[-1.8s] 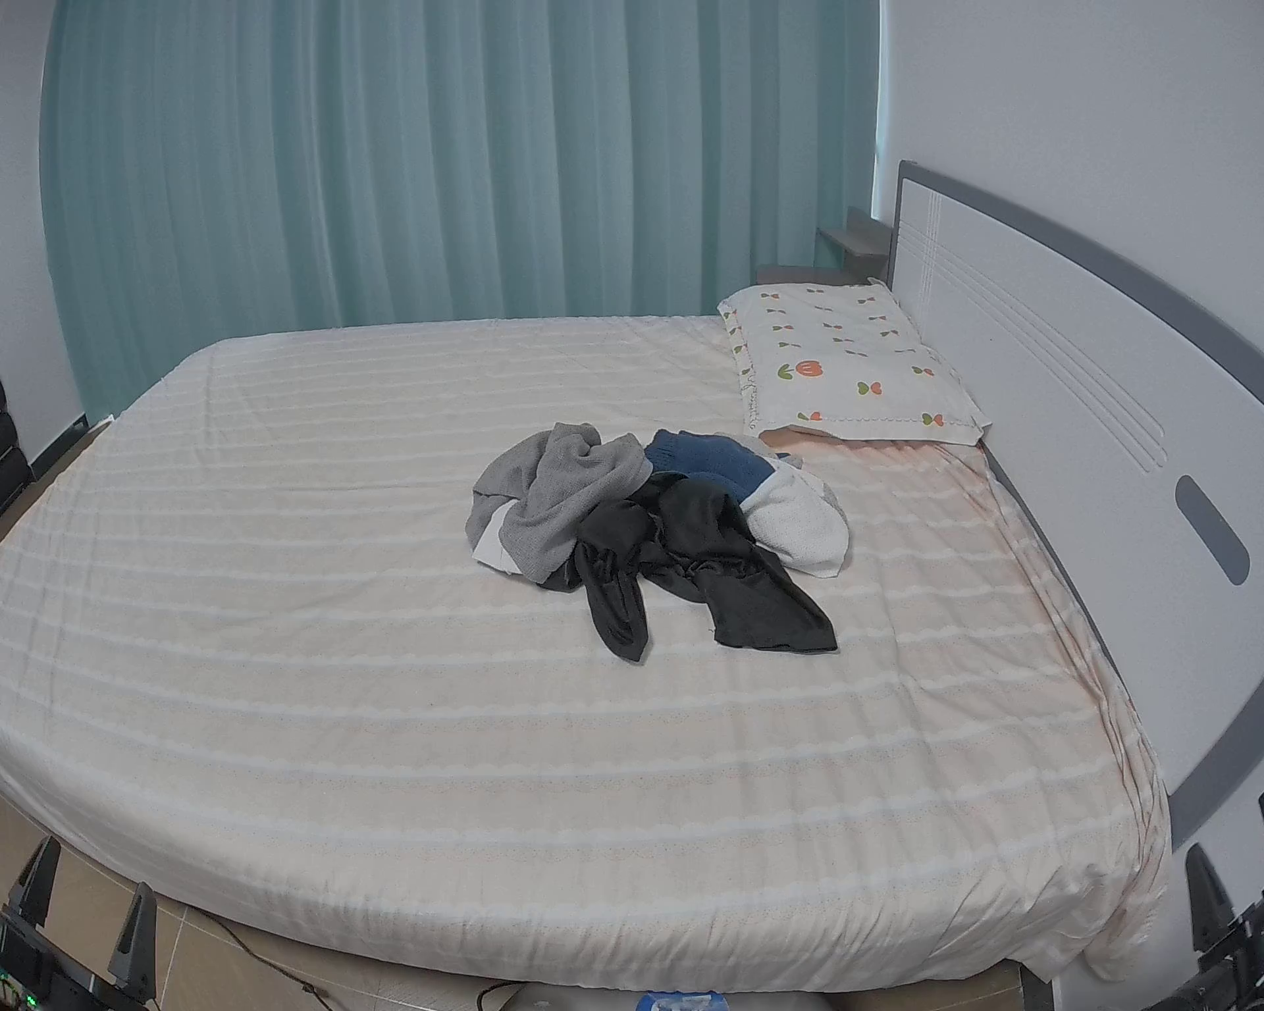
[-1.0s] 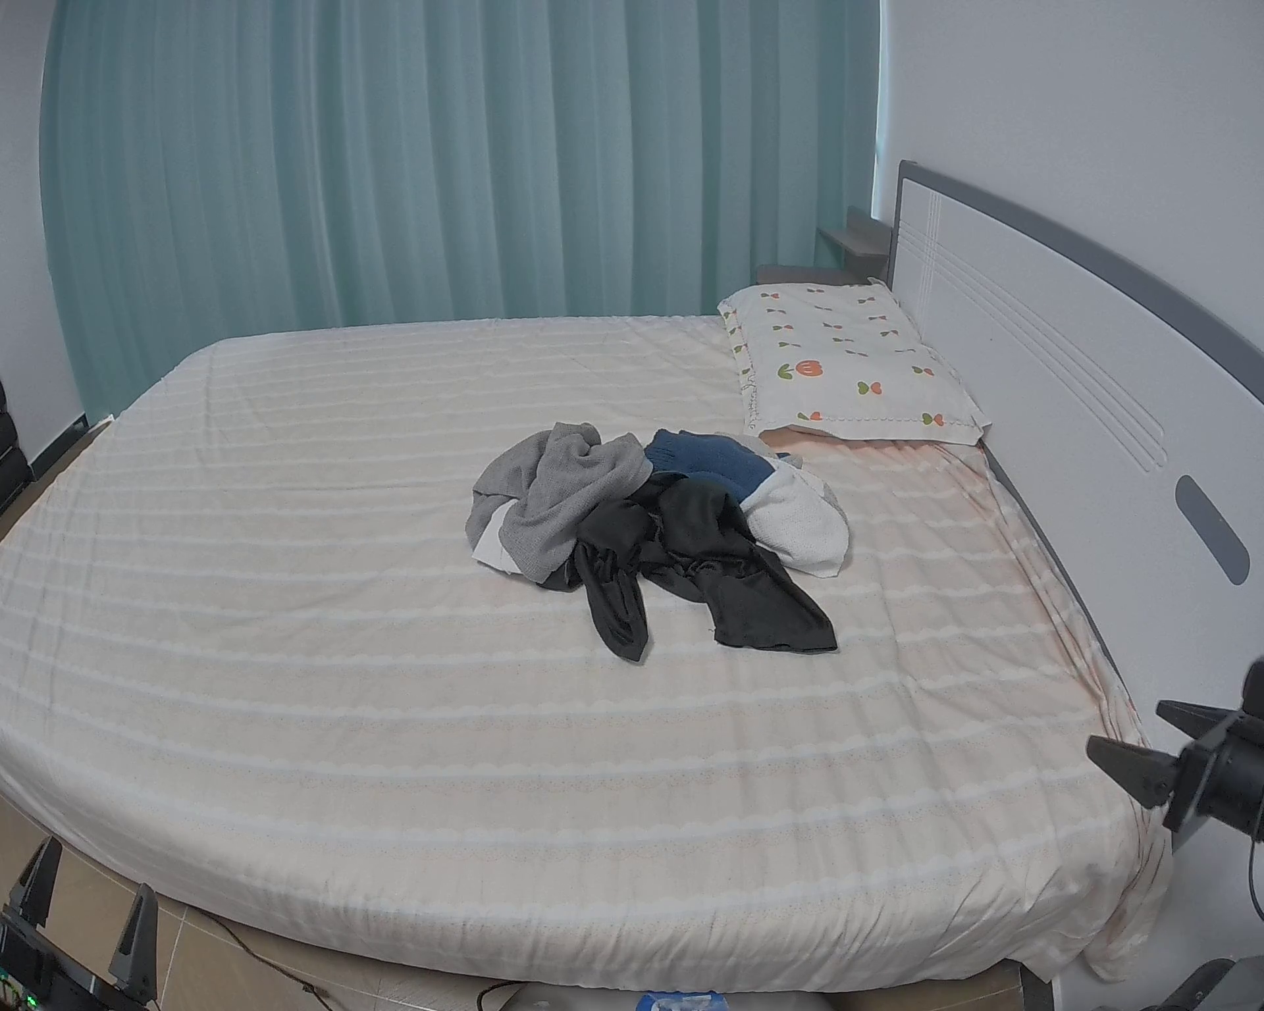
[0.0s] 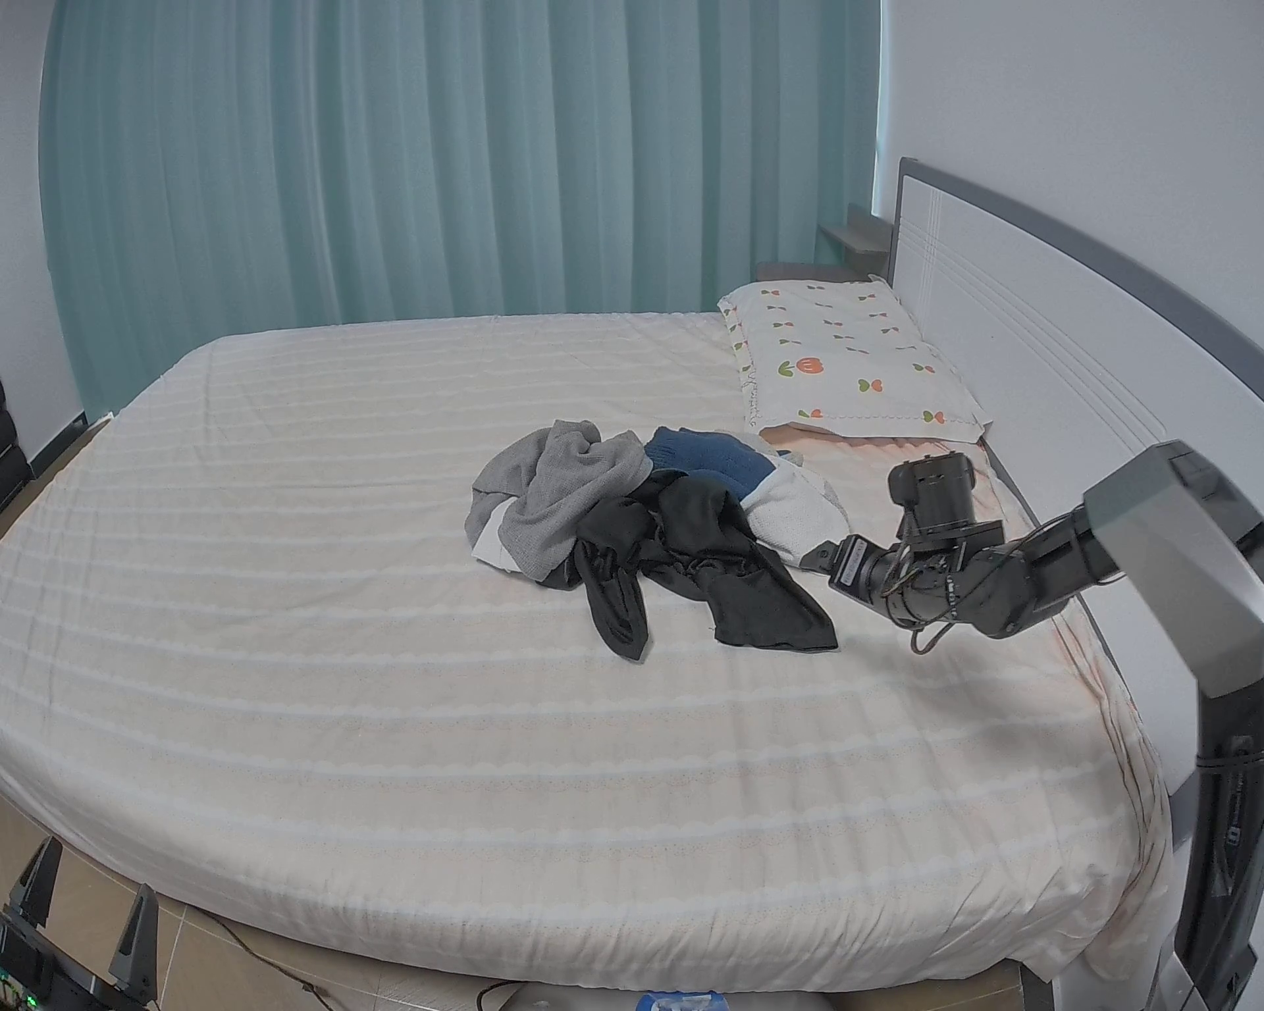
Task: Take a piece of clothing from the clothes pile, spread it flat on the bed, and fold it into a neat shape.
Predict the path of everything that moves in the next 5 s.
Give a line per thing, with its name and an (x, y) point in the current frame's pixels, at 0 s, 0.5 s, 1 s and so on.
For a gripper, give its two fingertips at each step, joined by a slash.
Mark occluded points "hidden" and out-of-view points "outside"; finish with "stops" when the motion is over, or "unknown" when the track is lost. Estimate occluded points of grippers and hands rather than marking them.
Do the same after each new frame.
black T-shirt: (693, 557) (693, 557) (693, 557) (692, 560) (701, 575) (727, 601) (746, 623) (748, 635) (747, 637) (753, 642) (779, 629)
robot's left gripper: (60, 842)/(149, 889) (60, 842)/(149, 889) (60, 842)/(149, 889) (60, 842)/(149, 889) (40, 824)/(120, 867) (54, 737)/(133, 787) (225, 714)/(323, 769) (424, 708)/(538, 751) (556, 680)/(661, 706) (582, 660)/(680, 676) (597, 655)/(690, 661)
robot's right gripper: (803, 561)/(874, 601) (785, 591)/(849, 633) (786, 590)/(820, 613) (800, 622)/(803, 624) (821, 632)/(824, 635) (888, 578)/(890, 582) (894, 580)/(896, 584) (887, 590)/(889, 594) (878, 585)/(879, 589) (889, 548)/(890, 552) (942, 459)/(942, 465)

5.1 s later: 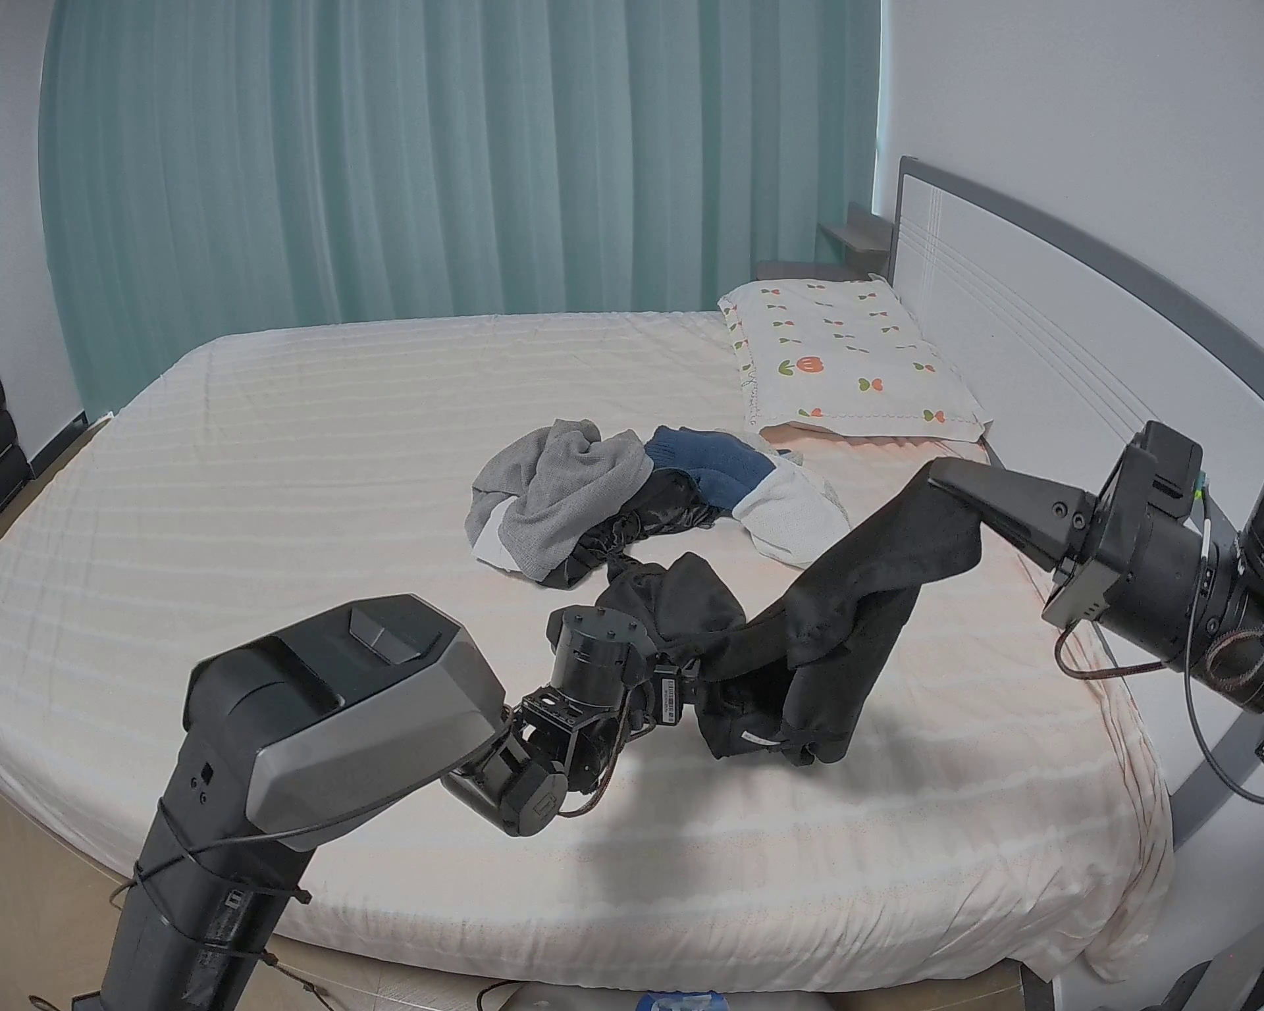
black T-shirt: (784, 626) (794, 616) (788, 624) (770, 654) (764, 651) (750, 668) (733, 691) (729, 682) (726, 673) (747, 671) (760, 679)
robot's left gripper: (597, 658)/(688, 664) (600, 657)/(684, 653) (608, 674)/(613, 673) (553, 591)/(559, 589) (517, 474)/(523, 470) (522, 610)/(527, 606) (514, 655)/(518, 651) (521, 668)/(526, 664) (519, 664)/(523, 660) (504, 641)/(508, 636) (496, 625)/(500, 620)
robot's right gripper: (955, 441)/(954, 447) (972, 410)/(971, 415) (951, 436)/(950, 441) (915, 424)/(915, 429) (926, 304)/(927, 309) (915, 504)/(918, 508) (906, 556)/(909, 559) (904, 565)/(907, 568) (915, 556)/(919, 560) (942, 531)/(945, 535) (940, 522)/(943, 526)

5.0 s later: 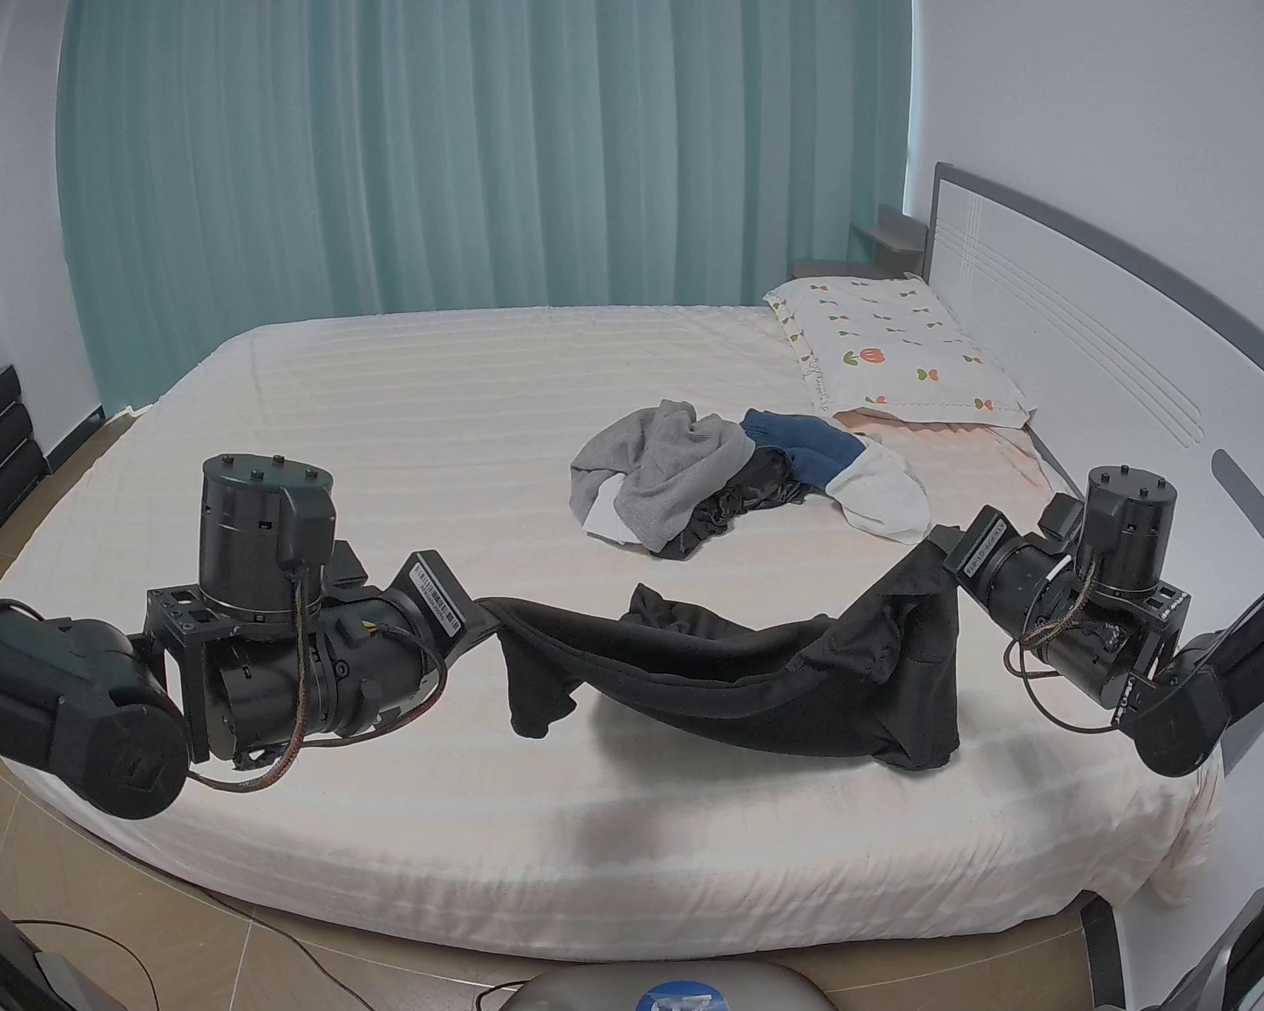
black T-shirt: (760, 679) (776, 679) (788, 679) (798, 683) (804, 689) (810, 695) (810, 701) (808, 697) (803, 660) (748, 547) (739, 593)
robot's left gripper: (496, 625)/(500, 620) (495, 621)/(499, 616) (494, 620)/(499, 615) (495, 622)/(499, 617) (498, 627)/(502, 622) (506, 638)/(510, 633) (522, 655)/(527, 651) (508, 670)/(513, 665) (414, 473)/(419, 466) (419, 410)/(423, 404) (466, 409)/(470, 404)
robot's right gripper: (940, 522)/(943, 526) (941, 492)/(944, 496) (941, 485)/(944, 489) (938, 490)/(940, 494) (930, 499)/(933, 503) (919, 508)/(921, 513) (912, 514)/(915, 517) (985, 518)/(988, 522) (1155, 205)/(1156, 213) (1085, 154)/(1088, 160) (1013, 233)/(1016, 238)

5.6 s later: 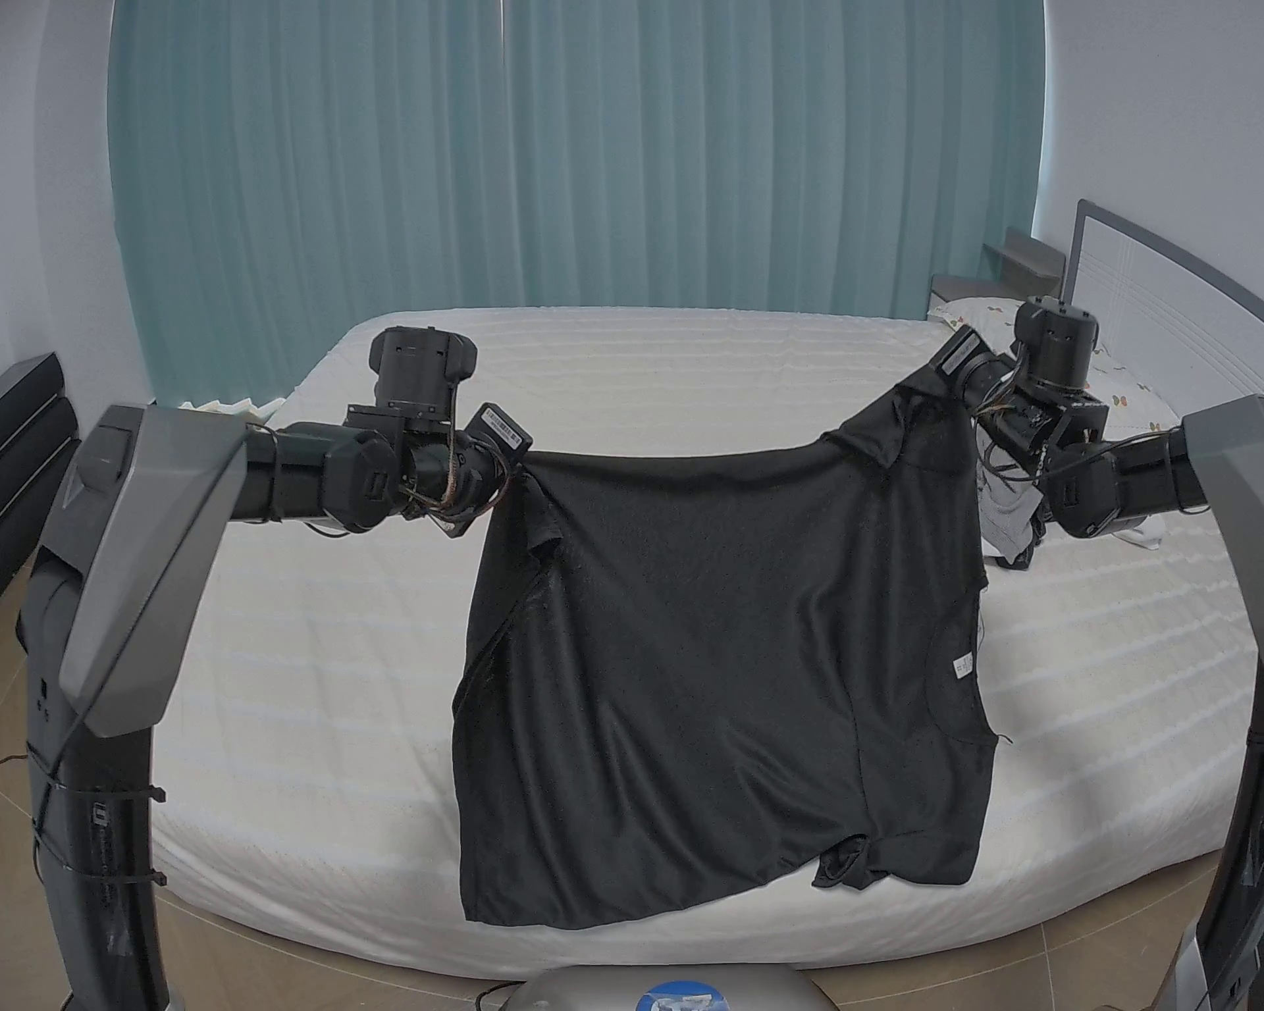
black T-shirt: (731, 663) (729, 713) (725, 740) (725, 740) (725, 740) (724, 732) (723, 716) (722, 707) (721, 700) stops
robot's left gripper: (516, 480)/(519, 476) (526, 541)/(537, 526) (475, 625)/(527, 562) (472, 664)/(529, 599) (450, 738)/(508, 670) (453, 777)/(509, 705) (447, 817)/(516, 759) (438, 845)/(518, 801) (449, 856)/(532, 824) (469, 826)/(474, 824) (418, 740)/(422, 737)
robot's right gripper: (945, 364)/(948, 368) (897, 460)/(918, 483) (891, 525)/(945, 573) (925, 569)/(974, 619) (942, 646)/(990, 699) (952, 696)/(995, 749) (945, 729)/(989, 779) (945, 746)/(989, 793) (943, 749)/(987, 797) (948, 761)/(998, 801) (944, 743)/(990, 785)

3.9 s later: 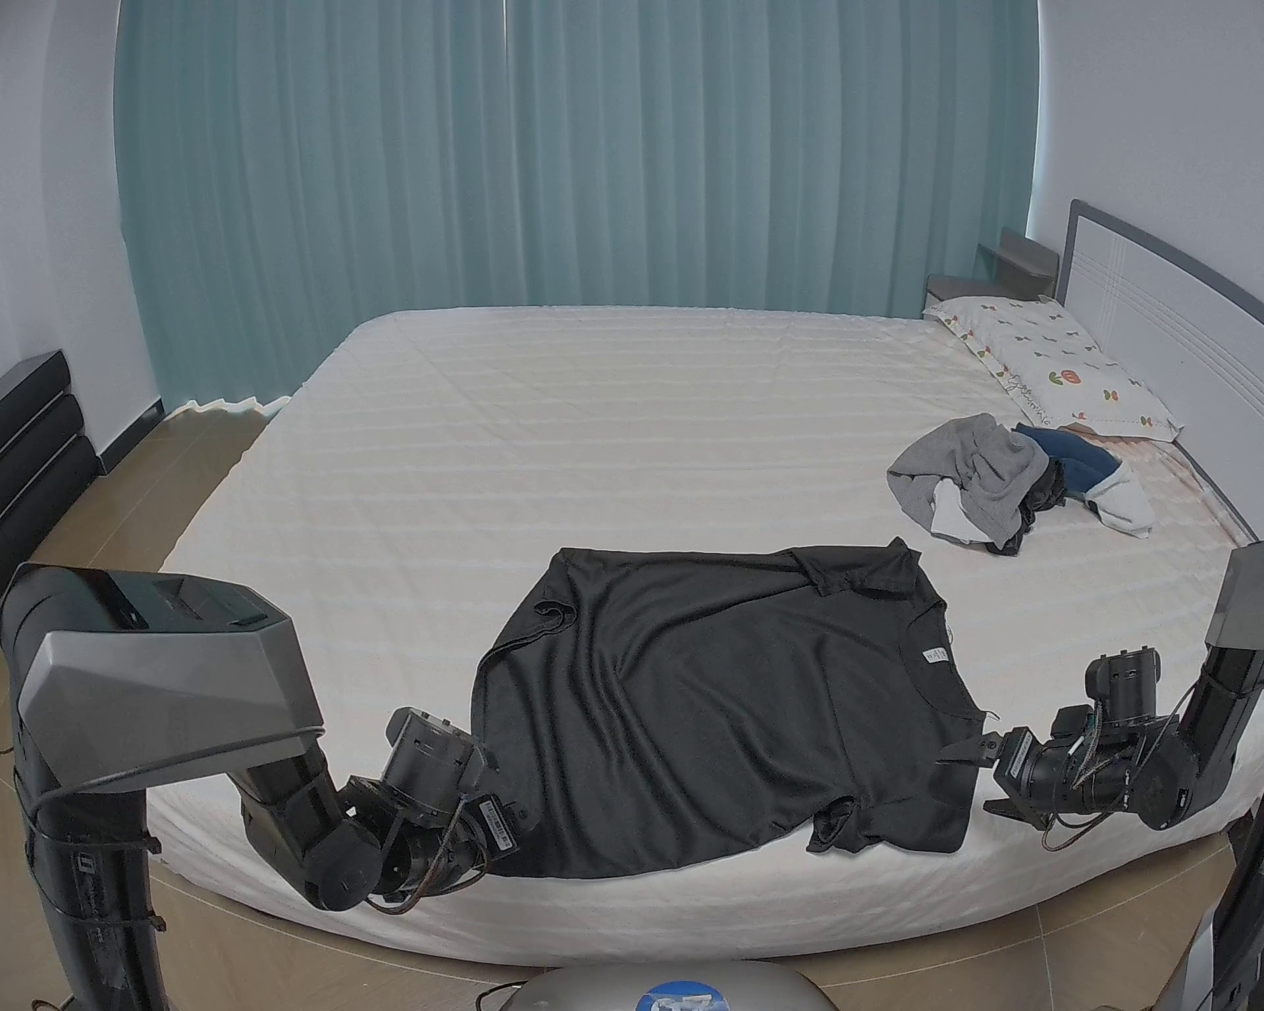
black T-shirt: (721, 701) (720, 696) (718, 692) (717, 687) (712, 674) (710, 671) (709, 671) (716, 680) (722, 688) (728, 701) (734, 717)
robot's left gripper: (446, 855)/(532, 820) (477, 838)/(482, 836) (420, 749)/(424, 746) (423, 727)/(426, 723) (418, 703)/(420, 699) (413, 696)/(415, 692) (414, 702)/(416, 698) (415, 703)/(417, 699) (414, 743)/(417, 740) (424, 848)/(428, 847) (446, 872)/(470, 865)
robot's right gripper: (943, 749)/(987, 796) (948, 760)/(999, 800) (944, 743)/(992, 787) (968, 721)/(971, 723) (953, 637)/(956, 640) (921, 626)/(962, 670) (926, 690)/(971, 731) (912, 731)/(939, 749) (967, 758)/(970, 760) (1042, 818)/(1045, 819) (1035, 808)/(1061, 818)

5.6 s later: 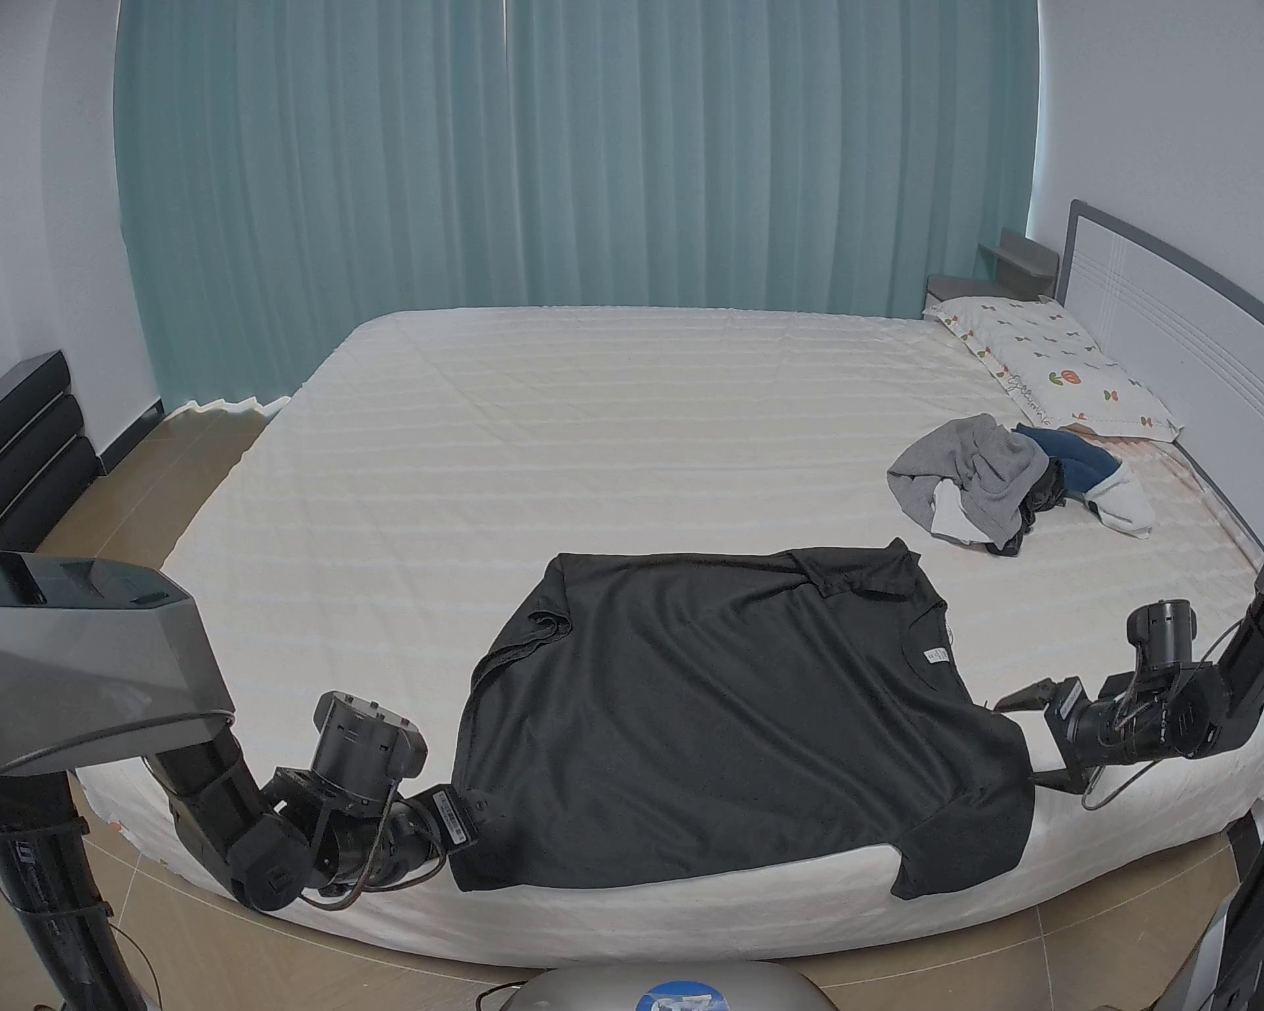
black T-shirt: (735, 721) (735, 721) (717, 737) (700, 754) (689, 768) (689, 770) (689, 770) (689, 770) (686, 768) stops
robot's left gripper: (415, 839)/(497, 800) (431, 787)/(500, 726) (438, 784)/(506, 722) (442, 768)/(506, 702) (440, 713)/(499, 646) (465, 658)/(524, 598) (473, 661)/(531, 606) (484, 651)/(501, 634) (453, 608)/(456, 605) (411, 578)/(413, 574) (402, 589)/(415, 570)
robot's right gripper: (997, 689)/(1028, 758) (975, 659)/(999, 731) (970, 668)/(995, 739) (955, 679)/(982, 749) (939, 672)/(962, 745) (936, 663)/(958, 736) (918, 684)/(944, 753) stops

